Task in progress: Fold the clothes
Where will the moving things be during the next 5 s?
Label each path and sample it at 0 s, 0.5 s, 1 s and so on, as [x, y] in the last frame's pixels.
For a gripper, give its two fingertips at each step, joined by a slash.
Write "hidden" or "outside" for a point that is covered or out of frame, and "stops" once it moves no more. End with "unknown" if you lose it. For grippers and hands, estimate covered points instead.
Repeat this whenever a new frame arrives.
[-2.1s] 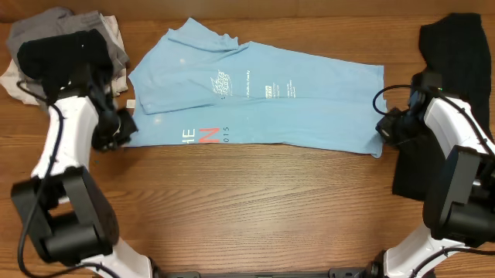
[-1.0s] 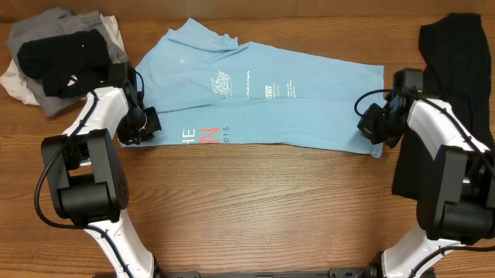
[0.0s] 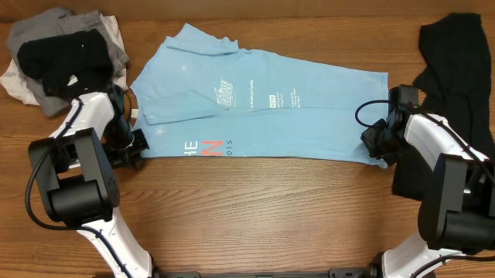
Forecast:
light blue printed T-shirt: [251, 106] [264, 114] stops
robot's left gripper: [138, 169]/[138, 169] [132, 174]/[132, 174] [138, 108]/[168, 100] [149, 106]/[176, 105] [146, 113]/[166, 110] [155, 111]/[170, 105] [159, 110]/[171, 104] [164, 95]/[164, 95] [164, 76]/[167, 75] [164, 77]/[180, 73] [169, 31]/[188, 29]
robot's right gripper: [372, 153]/[372, 153] [389, 165]/[390, 165] [372, 122]/[395, 143] [362, 127]/[388, 147] [362, 128]/[388, 148] [362, 128]/[388, 148] [362, 129]/[388, 149] [363, 131]/[388, 149] [365, 131]/[389, 149] [365, 130]/[389, 148] [383, 66]/[411, 85]

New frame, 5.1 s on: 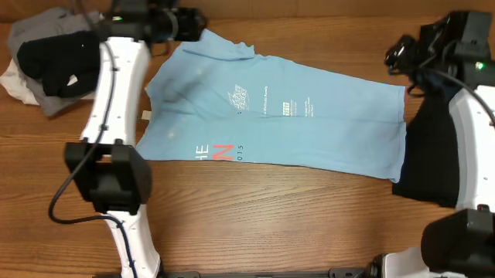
robot's left gripper: [185, 23]/[205, 23] [229, 10]/[254, 15] [242, 40]/[261, 42] [238, 46]/[257, 47] [239, 50]/[256, 50] [238, 48]/[255, 48] [238, 51]/[252, 51] [241, 51]/[248, 51] [240, 55]/[247, 55] stops
robot's right gripper: [387, 54]/[416, 74] [373, 64]/[403, 82] [373, 68]/[404, 85] [373, 70]/[403, 87] [373, 71]/[403, 87] [373, 71]/[403, 88] [373, 71]/[402, 87] [378, 68]/[399, 80] [390, 78]/[408, 87] [395, 86]/[412, 95] [395, 82]/[407, 90]

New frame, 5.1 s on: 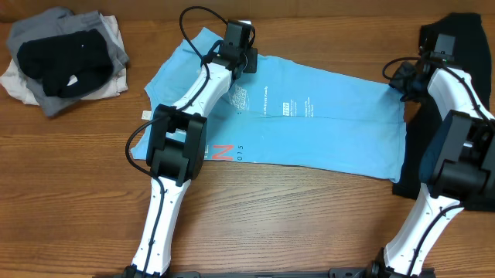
robot's left gripper: [240, 55]/[247, 55] [241, 55]/[247, 55] [240, 54]/[243, 54] [229, 50]/[236, 51] [226, 52]/[240, 55] [202, 47]/[217, 48] [227, 57]/[241, 50] [228, 56]/[239, 45] [231, 61]/[238, 53] [233, 55]/[233, 55] [223, 68]/[223, 68]
robot's right gripper: [394, 83]/[406, 91] [395, 89]/[400, 92] [399, 92]/[399, 92] [401, 94]/[401, 94] stops

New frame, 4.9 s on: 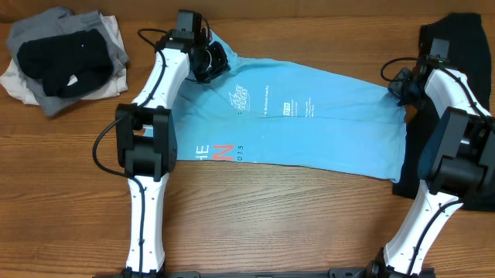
light blue printed T-shirt: [265, 114] [264, 119] [264, 126] [264, 131] [263, 136] stops
robot's left gripper: [228, 68]/[228, 68] [212, 67]/[212, 67] [190, 82]/[190, 82] [182, 102]/[182, 102] [178, 115]/[179, 115] [170, 125]/[182, 124] [181, 102]/[205, 99] [204, 93]/[225, 90] [204, 104]/[223, 102] [209, 106]/[210, 106] [187, 111]/[187, 111]
robot's right gripper: [400, 96]/[400, 96] [404, 97]/[404, 97] [406, 103]/[406, 103] [412, 110]/[412, 110] [413, 123]/[413, 123] [408, 124]/[418, 135] [399, 115]/[425, 143] [397, 113]/[423, 141] [389, 109]/[416, 135] stops

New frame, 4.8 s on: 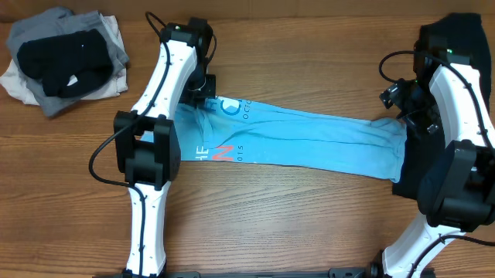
light blue printed T-shirt: [263, 137] [254, 137] [254, 137] [254, 137] [254, 137] [254, 137] [254, 137] [254, 137] [254, 137] [253, 137] [250, 137]
robot's left gripper: [197, 107]/[197, 107] [168, 118]/[175, 118] [154, 120]/[161, 119] [153, 101]/[182, 93] [158, 98]/[182, 92] [166, 104]/[183, 99] [171, 107]/[172, 107] [153, 115]/[153, 115] [150, 111]/[150, 111] [150, 131]/[150, 131] [127, 140]/[136, 139]
robot's right gripper: [389, 109]/[416, 135] [388, 110]/[416, 136] [388, 111]/[415, 137] [384, 107]/[411, 133] [380, 105]/[408, 131] stops

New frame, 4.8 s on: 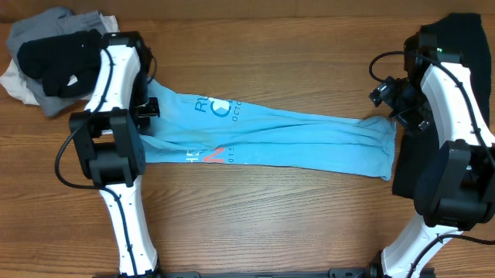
light blue printed T-shirt: [252, 137] [246, 137] [246, 137] [246, 137] [246, 137] [245, 137] [230, 138] [211, 140] [206, 141] stops
robot's left gripper: [138, 138]/[140, 138] [122, 141]/[138, 139] [150, 115]/[150, 115] [186, 123]/[186, 123] [190, 131]/[190, 131] [182, 130]/[182, 130] [170, 131]/[170, 130] [136, 139]/[136, 139] stops
robot's right gripper: [377, 107]/[406, 131] [376, 106]/[405, 130] [366, 107]/[375, 113] [340, 114]/[344, 116] [313, 132]/[313, 132] [327, 137]/[329, 138] [351, 139]/[353, 140] [370, 144]/[370, 145] [334, 124]/[355, 134] [321, 133]/[333, 138] [338, 143]/[341, 144]

